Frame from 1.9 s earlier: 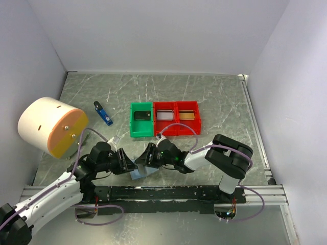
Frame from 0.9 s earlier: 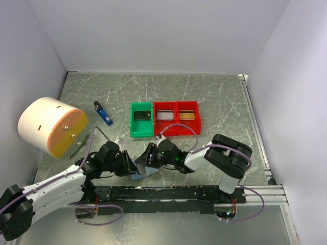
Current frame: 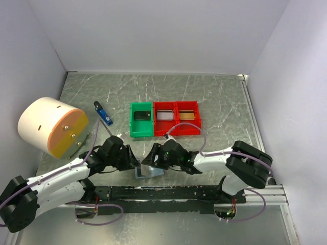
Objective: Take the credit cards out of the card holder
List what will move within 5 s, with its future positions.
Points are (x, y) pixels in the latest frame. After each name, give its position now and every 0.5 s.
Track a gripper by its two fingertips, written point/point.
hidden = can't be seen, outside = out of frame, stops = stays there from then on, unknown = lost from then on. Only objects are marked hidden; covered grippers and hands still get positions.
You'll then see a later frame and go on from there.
robot's left gripper: (134, 167)/(140, 165) (145, 169)/(151, 168) (144, 167)/(151, 166) (143, 168)/(151, 166) (148, 167)/(153, 165) (148, 170)/(151, 169) (150, 169)/(150, 169) (148, 171)/(148, 171) (147, 170)/(147, 170) (146, 170)/(146, 170) (143, 169)/(143, 169)
robot's right gripper: (142, 162)/(151, 165) (153, 158)/(161, 162) (157, 161)/(161, 162) (158, 163)/(162, 163) (158, 164)/(161, 165) (157, 164)/(161, 165) (158, 165)/(161, 166) (157, 165)/(161, 166) (153, 164)/(157, 165) stops

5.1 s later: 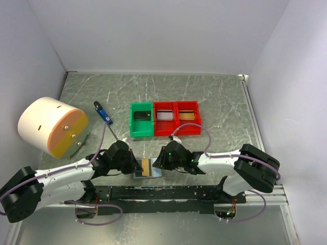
gold credit card: (147, 167) (147, 167) (147, 167) (144, 165) (136, 160) (131, 158) (139, 153) (142, 149) (148, 149) (149, 151) (154, 142)
robot's left gripper: (142, 169)/(142, 169) (143, 169)/(143, 169) (144, 169)/(146, 168) (143, 167)/(143, 167) (135, 162)/(135, 162) (130, 162)/(130, 162) (137, 156)/(137, 156) (140, 152)/(140, 152) (145, 152)/(145, 152) stops
robot's right gripper: (153, 165)/(157, 166) (147, 161)/(151, 162) (150, 165)/(154, 166) (151, 165)/(155, 166) (147, 161)/(152, 162) (145, 165)/(149, 165) (151, 159)/(158, 159) (161, 146)/(165, 147) (151, 154)/(154, 153) (151, 151)/(151, 150) (151, 151)/(151, 151)

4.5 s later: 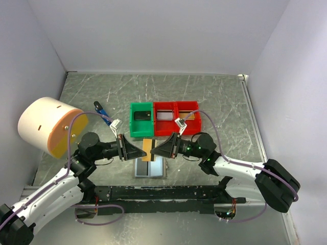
gold credit card: (149, 151) (155, 142) (161, 133) (175, 125) (189, 118) (191, 109) (186, 114) (186, 115) (186, 115) hidden hidden
robot's left gripper: (146, 154)/(146, 154) (145, 154)/(146, 154) (129, 143)/(140, 143) (101, 128)/(118, 127) (97, 130)/(114, 127) (97, 129)/(114, 126) stops
robot's right gripper: (151, 151)/(151, 150) (151, 151)/(151, 151) (160, 136)/(160, 136) (174, 130)/(174, 130) (192, 118)/(193, 118) (192, 108)/(193, 108) (194, 112)/(195, 112) (191, 111)/(191, 110) (189, 110)/(189, 110) (187, 113)/(188, 111) (186, 116)/(188, 109)

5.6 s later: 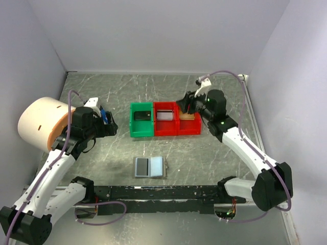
robot's left gripper: (101, 128)/(117, 126) (109, 131)/(123, 130) (128, 157)/(136, 154) (134, 164)/(141, 162) (136, 167)/(140, 166) (136, 169)/(139, 169) stops
robot's right gripper: (177, 102)/(183, 100) (150, 144)/(156, 144) (143, 158)/(148, 158) (146, 165)/(150, 166) (146, 165)/(149, 166) (146, 166)/(148, 166) (148, 167)/(149, 167) (147, 169)/(148, 169) stops

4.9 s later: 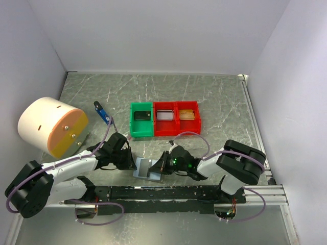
black credit card: (145, 168) (146, 168) (146, 168) (146, 168) (147, 168) (148, 168) (149, 168) (149, 168) (150, 168) (154, 167) (151, 163)
robot's left gripper: (135, 169)/(136, 168) (132, 167)/(136, 167) (139, 169)/(141, 169) (139, 169)/(140, 169) (139, 169)/(140, 169) (138, 169)/(140, 168) (141, 162)/(145, 162) (142, 169)/(144, 169) (142, 169)/(144, 169) (139, 168)/(141, 168) (134, 162)/(140, 161)
robot's right gripper: (150, 169)/(150, 169) (151, 170)/(151, 170) (150, 170)/(151, 170) (151, 169)/(152, 170) (149, 168)/(149, 168) (153, 169)/(153, 169) (151, 168)/(151, 168) (151, 168)/(152, 168) (152, 168)/(153, 168) (156, 167)/(157, 167) (155, 164)/(155, 165)

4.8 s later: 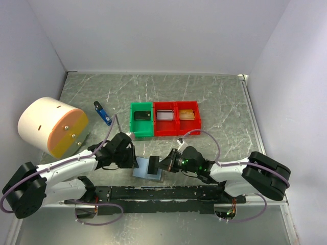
black credit card: (153, 165) (146, 161) (143, 144) (139, 127) hidden hidden hidden hidden (143, 115) stops
robot's left gripper: (135, 167)/(138, 166) (129, 155)/(141, 155) (102, 129)/(117, 126) (94, 128)/(111, 125) (95, 129)/(112, 126) (94, 128)/(111, 125) (93, 128)/(110, 125) (93, 128)/(110, 125) (93, 128)/(110, 125) (93, 129)/(110, 125) (120, 152)/(131, 149)
robot's right gripper: (156, 165)/(156, 165) (150, 162)/(150, 162) (148, 148)/(148, 147) (145, 122)/(145, 121) (142, 115)/(142, 114) (144, 111)/(144, 110) (142, 115)/(143, 113) (143, 115)/(144, 112) (157, 125)/(168, 121) (159, 154)/(166, 153) (156, 168)/(163, 169)

